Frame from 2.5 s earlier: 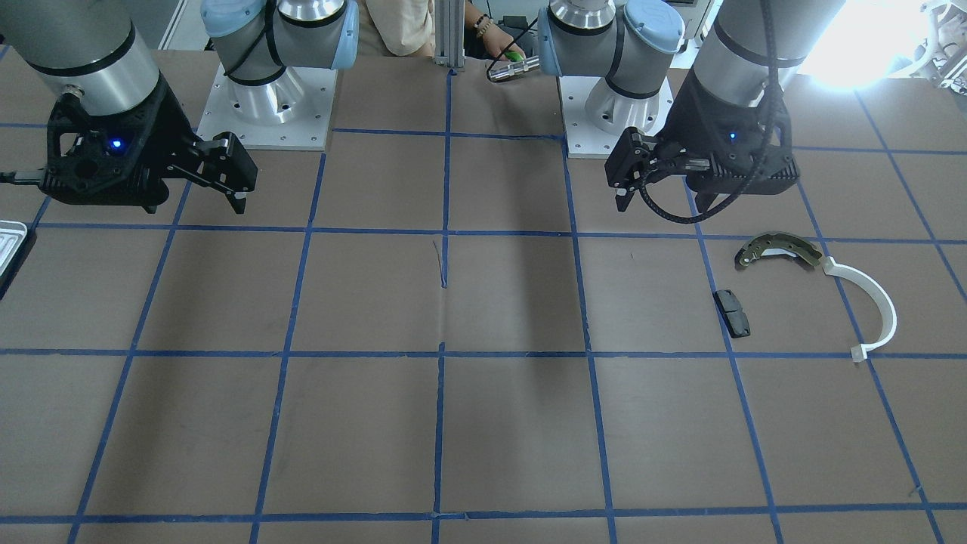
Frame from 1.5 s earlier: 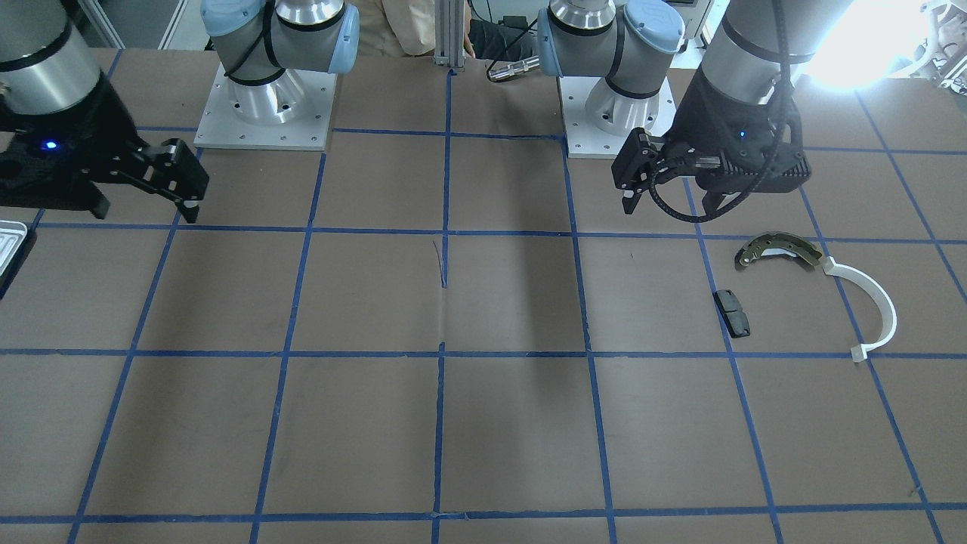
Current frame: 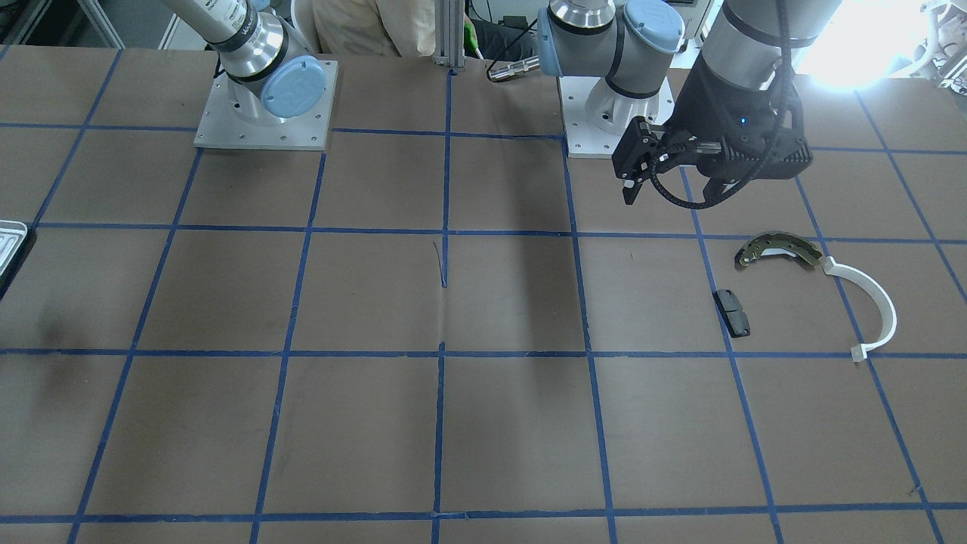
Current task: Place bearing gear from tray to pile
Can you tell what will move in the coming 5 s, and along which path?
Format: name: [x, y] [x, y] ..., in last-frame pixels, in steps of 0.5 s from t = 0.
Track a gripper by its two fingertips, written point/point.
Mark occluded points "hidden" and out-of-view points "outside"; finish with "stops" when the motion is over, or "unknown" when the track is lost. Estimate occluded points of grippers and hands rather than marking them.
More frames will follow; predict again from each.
robot's right gripper: outside outside outside outside outside outside [133, 245]/[115, 245] [310, 274]/[295, 271] [419, 314]/[405, 313] [446, 331]/[423, 329] [405, 327]/[347, 323]

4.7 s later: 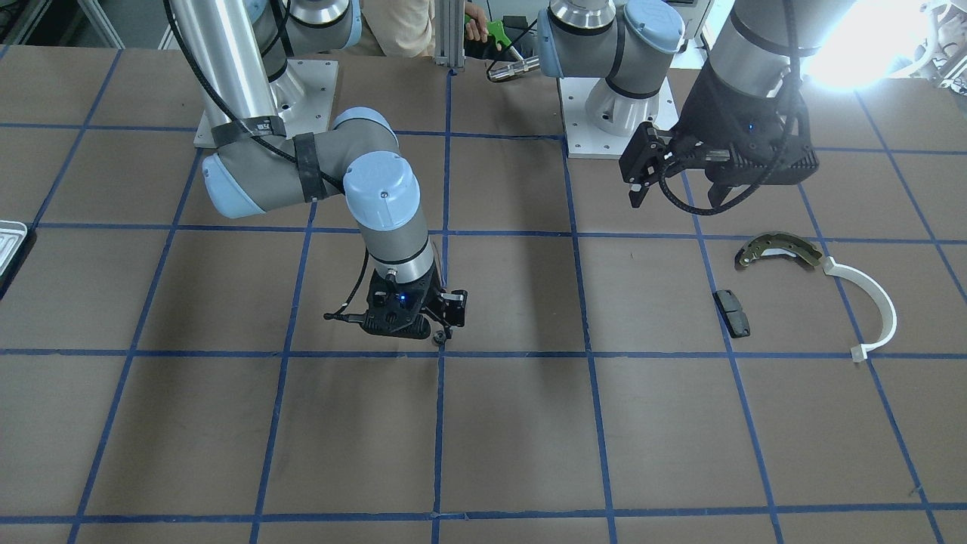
robot's left gripper: [707, 203]/[635, 203] [696, 239]/[625, 239] [591, 305]/[523, 307] [489, 326]/[429, 325] [463, 337]/[408, 335] [457, 340]/[411, 339] [447, 340]/[422, 339] [445, 336]/[431, 336] [549, 327]/[534, 325] [710, 320]/[695, 317] [796, 318]/[783, 314]
robot's right gripper: [446, 332]/[411, 329] [354, 318]/[290, 315] [146, 266]/[67, 273] outside outside outside outside outside outside outside [113, 262]/[96, 269]

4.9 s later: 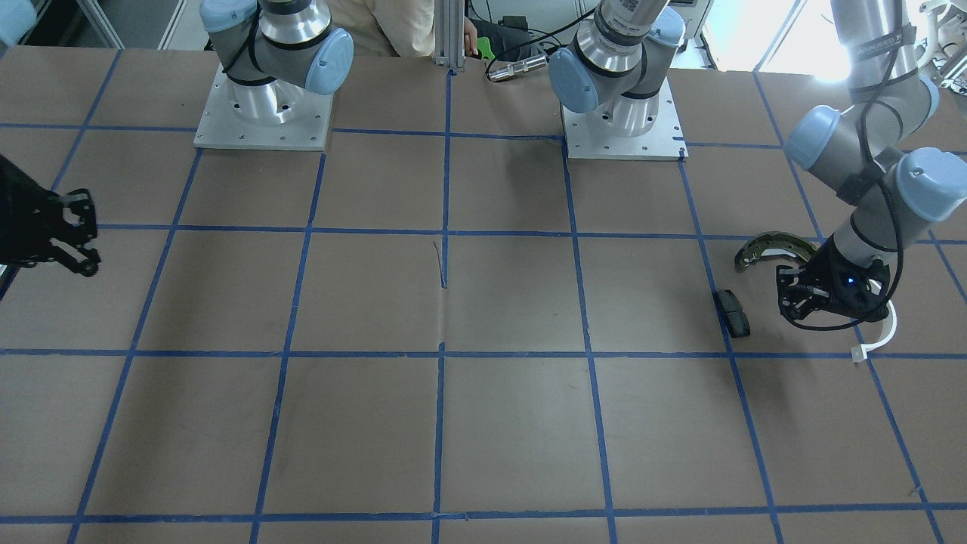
robot's left gripper: [793, 316]/[780, 313] [794, 328]/[769, 320] [807, 332]/[761, 324] [726, 324]/[673, 319] [624, 307]/[570, 308] [517, 300]/[464, 303] [482, 322]/[429, 325] [473, 345]/[422, 348] [461, 347]/[437, 349] [457, 344]/[441, 345] [499, 348]/[484, 348]
robot's right gripper: [93, 260]/[77, 267] [260, 277]/[244, 280] [416, 320]/[403, 321] [445, 331]/[428, 332] [385, 323]/[322, 324] [268, 236]/[193, 233] [260, 209]/[183, 206] stops

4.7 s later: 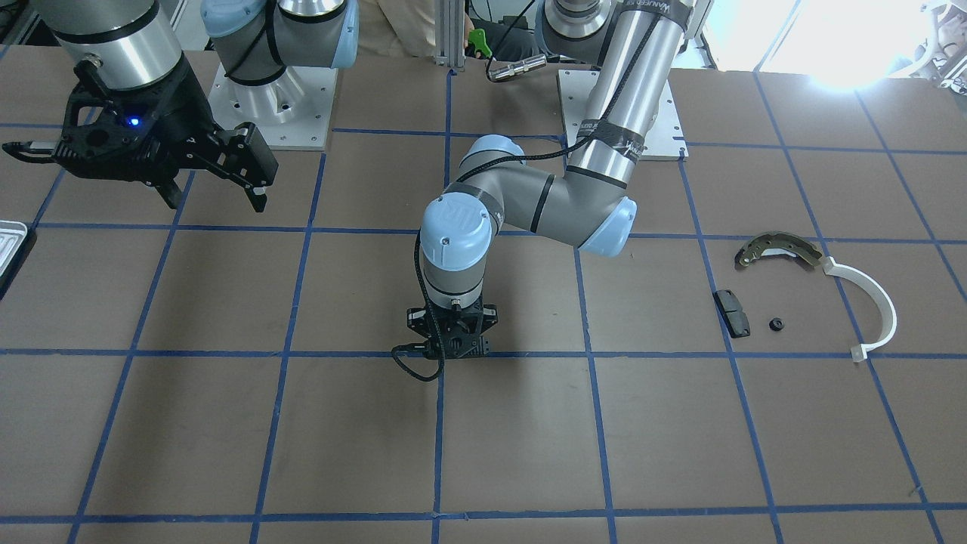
robot's left gripper: [458, 343]/[444, 344] [555, 350]/[540, 350] [733, 341]/[717, 338] [836, 332]/[822, 328] [821, 343]/[808, 339] [814, 339]/[801, 336] [805, 336]/[792, 332] [818, 337]/[784, 329] [805, 332]/[766, 322] [729, 290]/[677, 283] [667, 201]/[600, 195]

